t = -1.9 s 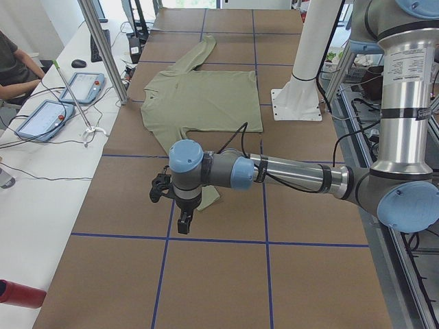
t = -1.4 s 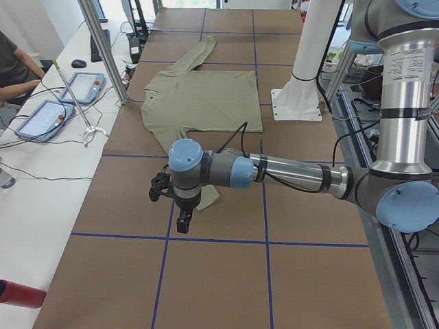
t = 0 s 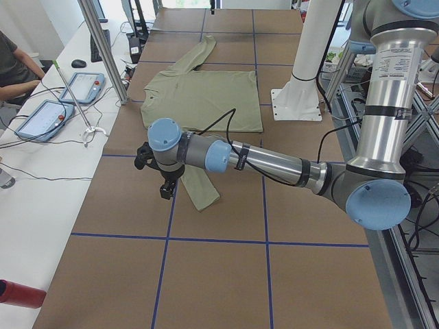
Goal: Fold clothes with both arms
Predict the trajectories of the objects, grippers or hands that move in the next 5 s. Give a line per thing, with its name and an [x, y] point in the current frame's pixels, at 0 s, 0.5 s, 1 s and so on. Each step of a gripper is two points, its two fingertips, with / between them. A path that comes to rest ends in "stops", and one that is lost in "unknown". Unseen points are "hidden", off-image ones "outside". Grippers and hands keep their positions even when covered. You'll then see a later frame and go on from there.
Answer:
robot's left gripper: [170, 193]/[179, 171] [169, 197]/[180, 175] [167, 201]/[180, 180] [165, 201]/[177, 181] [164, 200]/[177, 180] [164, 199]/[177, 179] stops
robot's right gripper: [212, 19]/[211, 15] [208, 29]/[207, 25] [207, 36]/[205, 30] [209, 38]/[207, 33] [209, 40]/[207, 34] [210, 40]/[207, 35] [210, 40]/[208, 35] [211, 40]/[209, 35] [210, 40]/[209, 38] [210, 40]/[209, 39] [207, 35]/[207, 35]

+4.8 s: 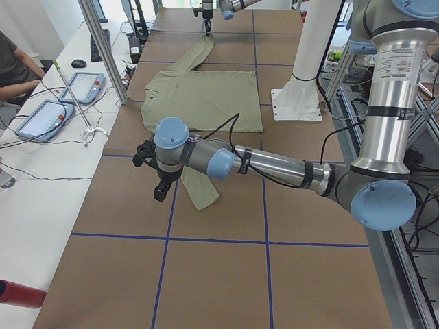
robot's right gripper: [208, 38]/[208, 37] [204, 33]/[204, 33] [190, 37]/[190, 37] [181, 46]/[181, 46] [182, 67]/[182, 67] [184, 83]/[183, 83] [183, 95]/[183, 95] [183, 110]/[182, 107] [186, 113]/[183, 104] [186, 115]/[185, 106] [184, 119]/[183, 109]

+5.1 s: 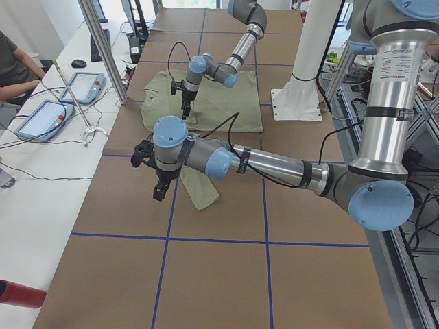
robot's left gripper: [162, 197]/[173, 176] [162, 197]/[173, 176] [161, 197]/[173, 176] [161, 197]/[173, 176] [161, 197]/[173, 176] [161, 197]/[172, 176] [160, 196]/[171, 175] [157, 194]/[168, 173] [169, 199]/[174, 178] [193, 205]/[192, 185] [205, 203]/[202, 185]
robot's right gripper: [184, 119]/[183, 110] [183, 121]/[182, 111] [184, 123]/[183, 114] [184, 124]/[183, 115] [184, 124]/[183, 115] [184, 124]/[183, 115] [183, 125]/[181, 117] [180, 118]/[179, 109] [178, 86]/[180, 76] [182, 53]/[184, 45] [186, 37]/[187, 29]

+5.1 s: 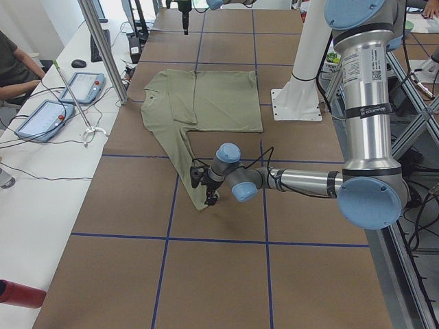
olive green long-sleeve shirt: [195, 111] [195, 111] [195, 111] [195, 111] [195, 111] [195, 111] [195, 111] [195, 110] [195, 108] [196, 106] [198, 101]
robot's left gripper: [206, 203]/[203, 186] [208, 208]/[206, 191] [209, 211]/[206, 195] [209, 212]/[206, 197] [207, 207]/[206, 200] [206, 200]/[206, 200] [207, 183]/[207, 183] [206, 160]/[206, 160] [202, 146]/[202, 146] [196, 107]/[196, 107] [185, 64]/[185, 64]
robot's right gripper: [187, 36]/[187, 28] [189, 33]/[189, 26] [189, 33]/[189, 26] [189, 33]/[189, 26] [188, 34]/[189, 26] [189, 34]/[189, 26] [189, 33]/[189, 26] [188, 32]/[188, 24] [189, 31]/[190, 24] [197, 25]/[197, 18] [208, 17]/[208, 10]

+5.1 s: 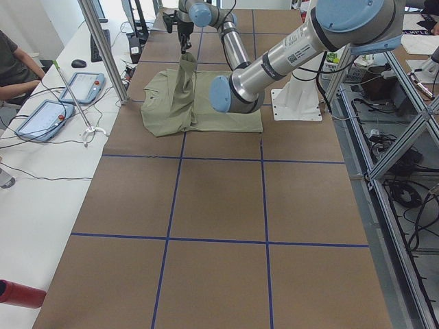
robot's left gripper: [183, 57]/[183, 57] [189, 51]/[189, 51] [201, 58]/[201, 58] [205, 58]/[203, 53] [201, 62]/[197, 50] [202, 70]/[199, 58] [207, 90]/[207, 77] [217, 107]/[219, 94] [222, 112]/[223, 98] [222, 109]/[224, 95] [222, 109]/[224, 94]
robot's right gripper: [210, 16]/[209, 9] [213, 13]/[213, 7] [213, 13]/[212, 6] [212, 12]/[212, 6] [213, 13]/[212, 7] [211, 15]/[211, 11] [213, 29]/[213, 24] [227, 46]/[227, 41] [243, 63]/[244, 58] [249, 72]/[249, 65] [250, 75]/[250, 68]

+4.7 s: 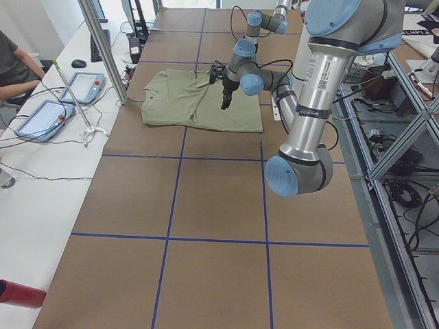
robot's left gripper: [222, 109]/[224, 95] [223, 108]/[224, 94] [223, 107]/[225, 93] [223, 106]/[225, 92] [223, 106]/[225, 91] [224, 108]/[225, 93] [245, 119]/[244, 106] [257, 130]/[254, 118] [258, 134]/[255, 123] [259, 133]/[257, 126] [259, 132]/[257, 127]
robot's right gripper: [249, 73]/[249, 67] [251, 75]/[251, 69] [253, 76]/[253, 70] [254, 76]/[254, 71] [255, 75]/[255, 74] [255, 74]/[255, 73] [252, 72]/[252, 72] [249, 70]/[249, 70] stops

